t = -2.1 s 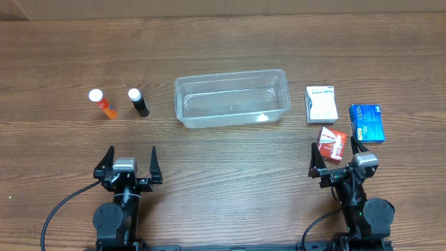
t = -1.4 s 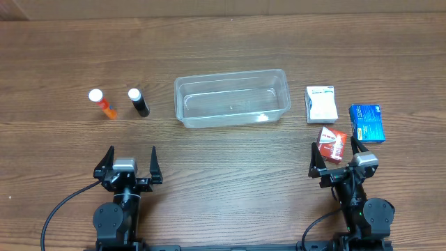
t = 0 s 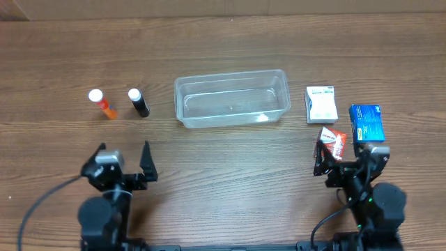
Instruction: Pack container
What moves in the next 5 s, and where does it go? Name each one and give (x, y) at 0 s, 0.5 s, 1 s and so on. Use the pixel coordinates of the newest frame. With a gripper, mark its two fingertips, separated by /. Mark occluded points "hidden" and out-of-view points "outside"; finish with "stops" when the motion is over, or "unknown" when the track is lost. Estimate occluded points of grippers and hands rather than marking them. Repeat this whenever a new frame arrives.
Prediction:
robot's left gripper: (106, 145)/(146, 142) (105, 118)/(145, 113) (113, 82)/(150, 78) (124, 93)/(157, 87) (127, 102)/(159, 94) (134, 104)/(155, 98) (135, 99)/(147, 96) (176, 67)/(190, 66) (161, 84)/(186, 84) (120, 84)/(154, 78) (127, 100)/(155, 94)
robot's right gripper: (320, 142)/(354, 143) (317, 127)/(352, 133) (314, 128)/(348, 135) stops

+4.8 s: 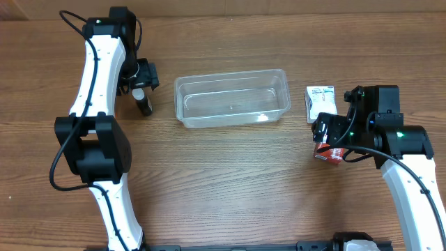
black bottle with white cap: (142, 102) (142, 102) (147, 102) (183, 79) (191, 89) (189, 94) stops
robot's left gripper: (123, 95)/(152, 88) (138, 102)/(153, 99) (141, 105)/(150, 103) (177, 73)/(187, 73) (189, 92)/(198, 92) (180, 95)/(200, 95) (178, 88)/(200, 87) (147, 67)/(178, 67) (56, 92)/(93, 74) (87, 103)/(113, 93) (96, 109)/(109, 103)

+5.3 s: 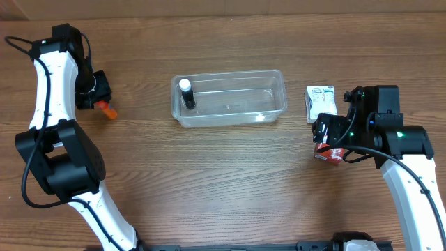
orange tube with white cap: (102, 104) (102, 105) (136, 96) (174, 91) (185, 105) (185, 111) stops
robot's left gripper: (96, 107)/(108, 102) (97, 105)/(106, 102) (112, 93)/(120, 90) (177, 96)/(186, 97) (180, 102)/(188, 103) (177, 110)/(195, 112) (156, 68)/(185, 70) (97, 77)/(128, 66) (106, 119)/(136, 109) (110, 127)/(141, 118) (110, 126)/(141, 116)
robot's right gripper: (314, 129)/(348, 136) (314, 129)/(348, 136) (314, 129)/(348, 136) (314, 129)/(348, 136) (314, 129)/(348, 136) (314, 129)/(348, 136) (314, 130)/(348, 137) (324, 74)/(362, 79) (316, 93)/(349, 93) (312, 99)/(344, 98) (307, 110)/(338, 109)

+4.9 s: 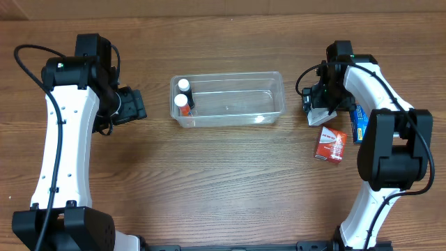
white box: (321, 107) (321, 107) (322, 107) (323, 107) (303, 94) (258, 86) (256, 99) stops
robot's right gripper: (307, 110)/(338, 110) (307, 110)/(338, 109) (307, 105)/(338, 105) (311, 110)/(332, 109) (290, 73)/(318, 69) (245, 94)/(269, 91) (241, 100)/(273, 97) (331, 51)/(375, 57) (359, 110)/(393, 113) (351, 119)/(383, 119) (348, 126)/(376, 126)

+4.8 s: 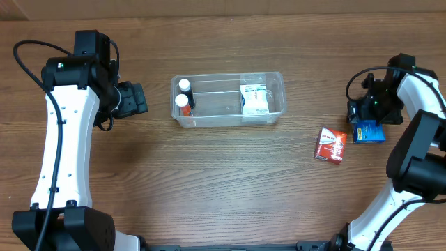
blue box: (367, 123) (364, 123) (338, 110) (256, 90) (227, 93) (227, 102) (224, 103) stops
robot's right gripper: (348, 122)/(379, 122) (351, 125)/(372, 125) (348, 93)/(371, 96) (219, 69)/(245, 64) (215, 97)/(238, 94) (216, 102)/(238, 99) (205, 101)/(235, 99) (235, 74)/(272, 73) (331, 94)/(366, 110) (315, 135)/(347, 147) (316, 141)/(340, 149)

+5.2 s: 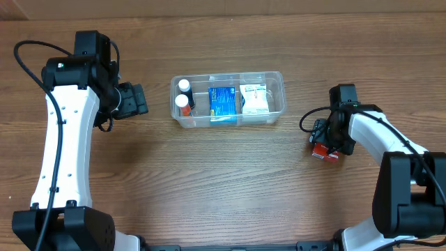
red box: (328, 144) (300, 80) (267, 88) (259, 94) (257, 95) stops
robot's left gripper: (109, 120)/(142, 110) (109, 120)/(142, 110) (109, 120)/(143, 110) (109, 120)/(142, 110) (122, 99)/(158, 95) (115, 106)/(152, 103) (97, 147)/(143, 149) (103, 169)/(147, 170) stops
robot's right gripper: (317, 141)/(339, 148) (296, 80)/(321, 82) (247, 88)/(270, 85) (242, 93)/(273, 89) (274, 50)/(311, 52) (301, 67)/(341, 72) (319, 137)/(357, 142) (318, 155)/(356, 160) (325, 139)/(366, 138) (322, 137)/(364, 132) (315, 144)/(353, 139)

